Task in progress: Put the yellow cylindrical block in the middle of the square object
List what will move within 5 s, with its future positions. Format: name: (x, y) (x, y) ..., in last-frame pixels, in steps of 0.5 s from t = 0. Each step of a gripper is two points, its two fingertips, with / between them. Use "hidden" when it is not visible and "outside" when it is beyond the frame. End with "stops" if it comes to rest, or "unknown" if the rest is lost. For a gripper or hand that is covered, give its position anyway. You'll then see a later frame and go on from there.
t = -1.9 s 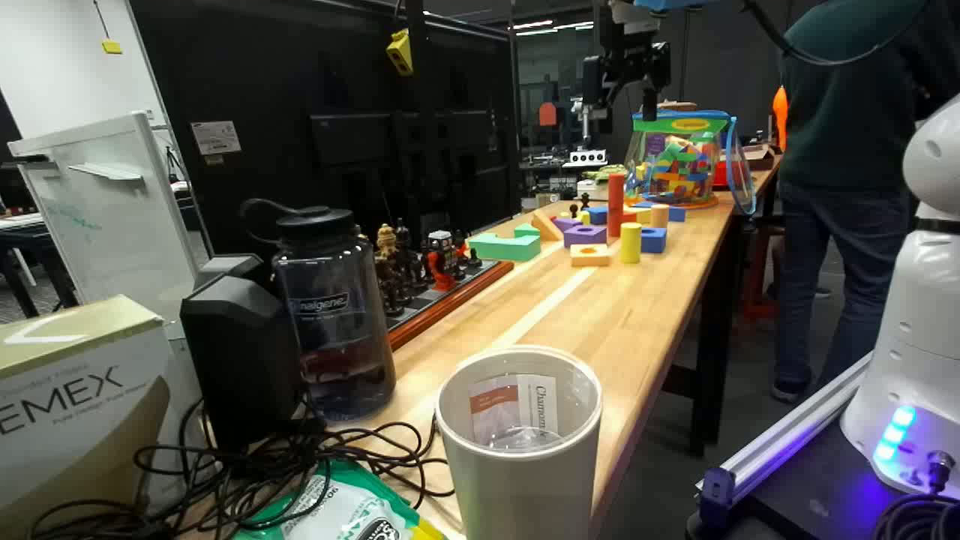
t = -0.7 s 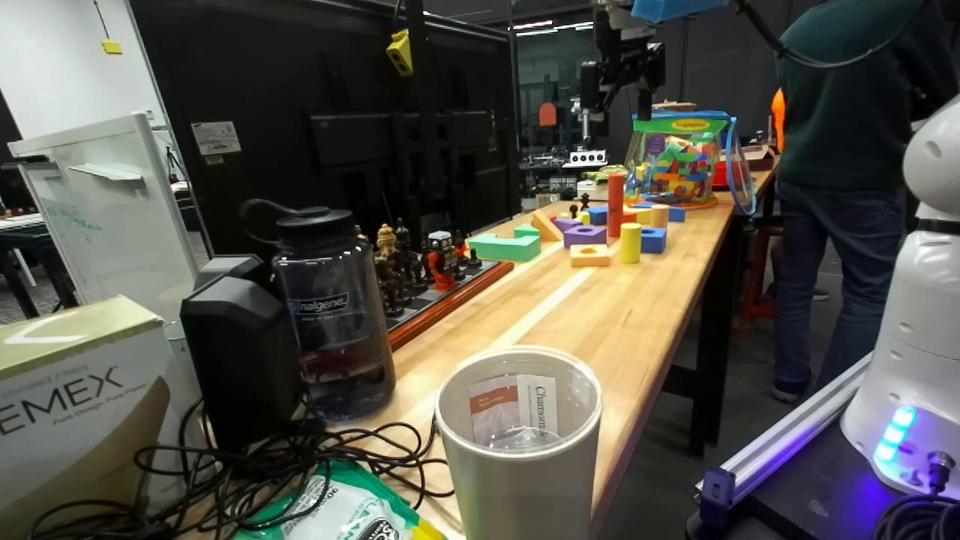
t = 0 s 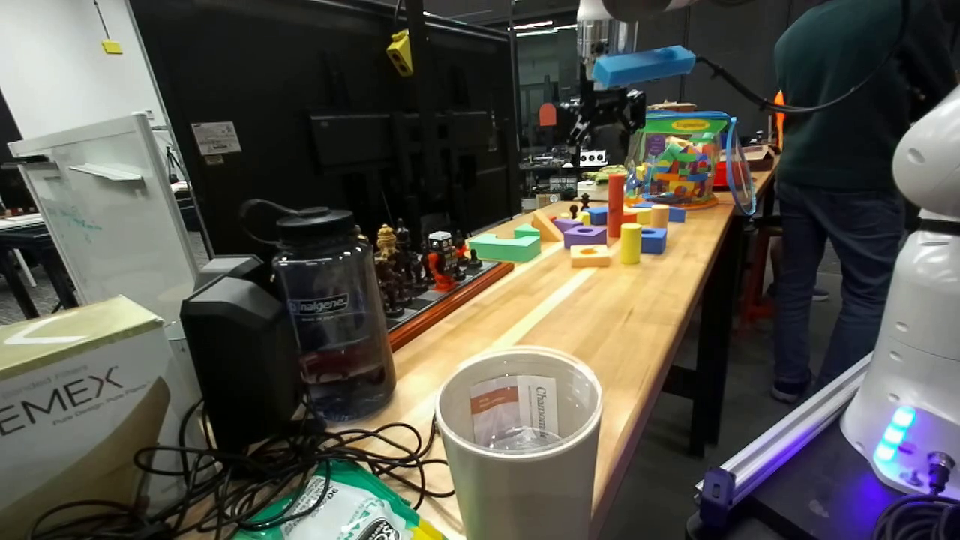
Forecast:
yellow cylindrical block: (630, 243) (630, 243) (630, 243) (630, 243) (630, 243) (630, 243) (630, 243) (627, 241) (620, 214) (612, 189) (595, 189)
gripper: (620, 159)/(577, 168) (624, 173)/(579, 176) (644, 191)/(599, 194) (656, 206)/(610, 208) (652, 219)/(608, 220) (651, 228)/(608, 228) (639, 234)/(616, 233) (636, 234)/(617, 233) (634, 210)/(615, 213) (620, 179)/(601, 182) (601, 179)/(584, 181)

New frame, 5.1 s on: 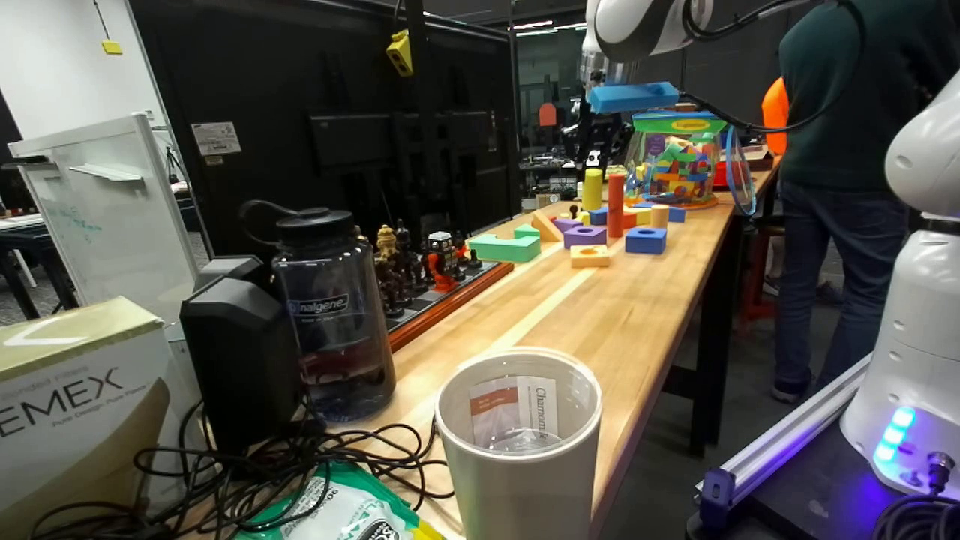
yellow cylindrical block: (593, 189) (584, 203) (592, 213) (597, 223) (594, 227) (588, 229) stops
gripper: (599, 180)/(581, 182) (589, 193)/(573, 195) (600, 203)/(584, 205) (602, 214)/(587, 216) (598, 217)/(583, 219) (593, 218)/(579, 220) (592, 224)/(577, 225) stops

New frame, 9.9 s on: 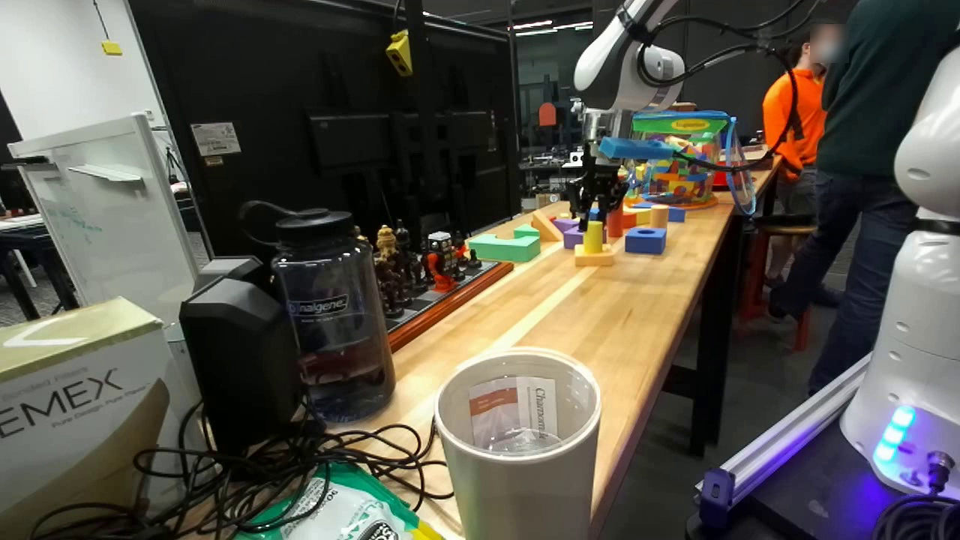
gripper: (599, 231)/(584, 232) (599, 232)/(584, 233) (608, 233)/(581, 237) (612, 223)/(578, 229) (614, 192)/(577, 198) (634, 162)/(592, 165) (643, 154)/(601, 151) (644, 154)/(603, 150) (644, 154)/(603, 151) (640, 146)/(603, 139) (635, 150)/(600, 141)

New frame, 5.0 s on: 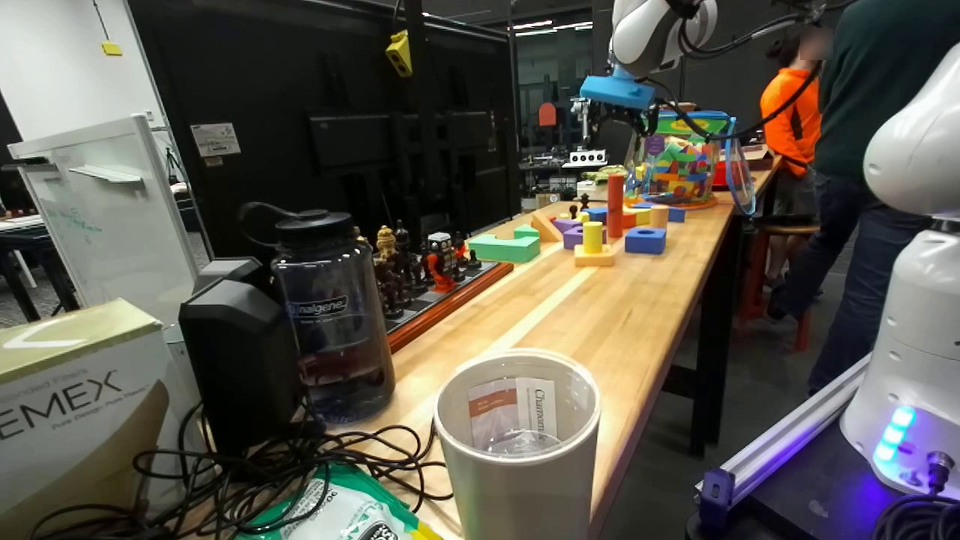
gripper: (635, 150)/(600, 141) (631, 151)/(596, 143) (636, 159)/(602, 153) (626, 180)/(593, 174) (627, 182)/(595, 175) (632, 184)/(600, 178) (631, 182)/(598, 177) (632, 182)/(601, 177) (632, 185)/(601, 181) (623, 188)/(607, 186) (622, 186)/(608, 184)

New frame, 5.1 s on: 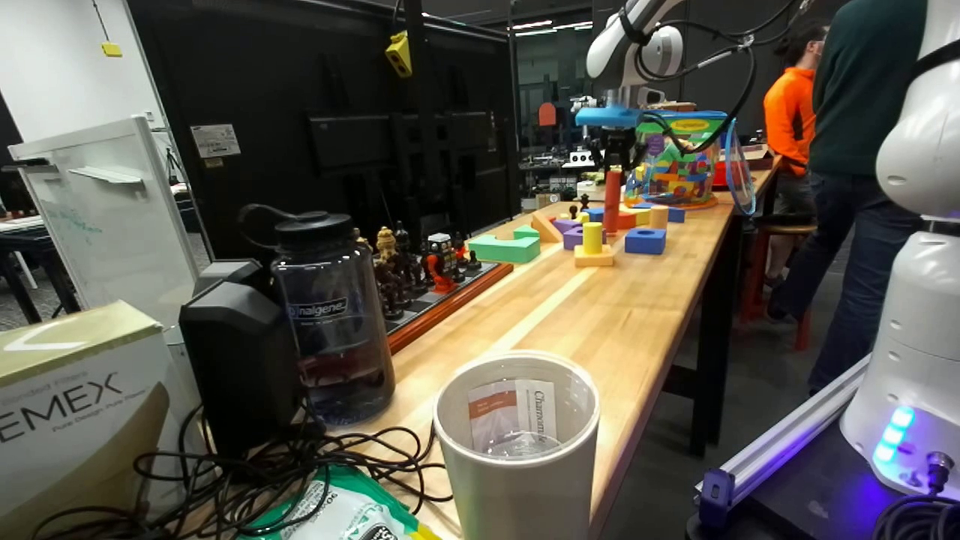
tall red cylindrical block: (612, 202) (621, 183) (626, 166) (621, 157) (613, 161) (600, 167) (591, 177) (586, 187) (585, 191) stops
gripper: (623, 184)/(609, 183) (633, 167)/(618, 166) (637, 149)/(620, 148) (634, 136)/(616, 136) (626, 141)/(608, 140) (611, 149)/(594, 148) (603, 159)/(586, 158) (597, 169)/(580, 168) (595, 172)/(578, 171) (595, 173)/(579, 173) (597, 179)/(581, 178)

